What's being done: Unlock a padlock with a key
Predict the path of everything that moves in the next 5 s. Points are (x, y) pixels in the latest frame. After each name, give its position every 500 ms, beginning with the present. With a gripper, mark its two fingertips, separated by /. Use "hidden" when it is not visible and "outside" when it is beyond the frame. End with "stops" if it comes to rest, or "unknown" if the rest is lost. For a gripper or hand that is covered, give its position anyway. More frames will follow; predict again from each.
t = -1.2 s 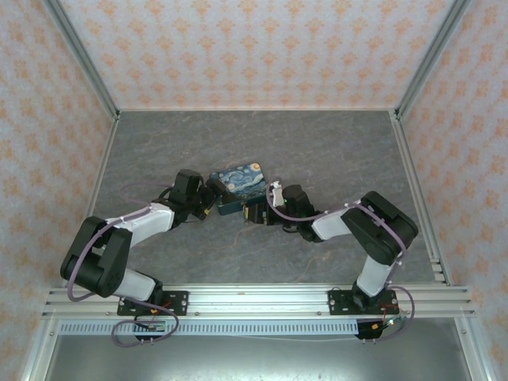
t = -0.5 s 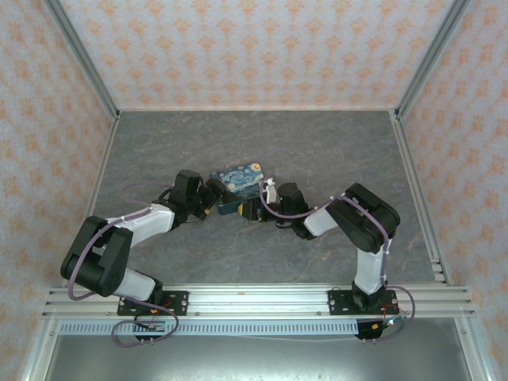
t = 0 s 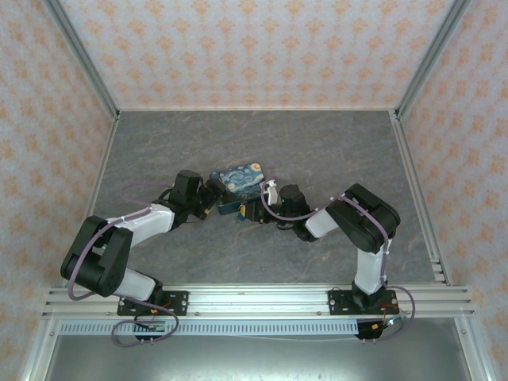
small teal padlock: (242, 216) (241, 213) (241, 214) (247, 212) (253, 208) (257, 206) (257, 207) (257, 207) hidden hidden hidden
robot's left gripper: (213, 203)/(225, 187) (213, 203)/(225, 187) (213, 203)/(225, 187) (214, 203)/(225, 188) (215, 209)/(228, 194) (213, 211)/(227, 195) (206, 210)/(222, 193) (208, 209)/(224, 192) (207, 208)/(224, 191) (206, 198)/(223, 182) (195, 185)/(216, 169)
robot's right gripper: (240, 213)/(244, 210) (240, 210)/(243, 208) (242, 208)/(242, 208) (249, 208)/(249, 208) (254, 204)/(254, 204) (260, 197)/(260, 197) (259, 198)/(268, 196) (252, 211)/(262, 209) (254, 209)/(256, 209) (279, 217)/(280, 217) (283, 213)/(296, 209)

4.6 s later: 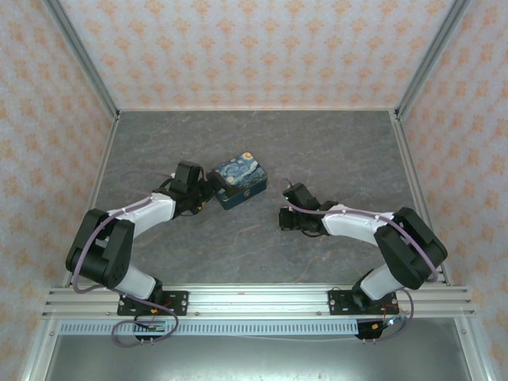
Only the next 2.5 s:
robot's left gripper: (205, 198)/(223, 181) (188, 181)/(209, 165) (145, 192)/(173, 179) (139, 190)/(169, 184) (146, 185)/(175, 181) (153, 175)/(181, 173)
robot's right gripper: (280, 221)/(283, 220) (288, 206)/(303, 202) (334, 185)/(362, 189) (345, 188)/(372, 192) (342, 179)/(369, 180) (339, 177)/(366, 177)

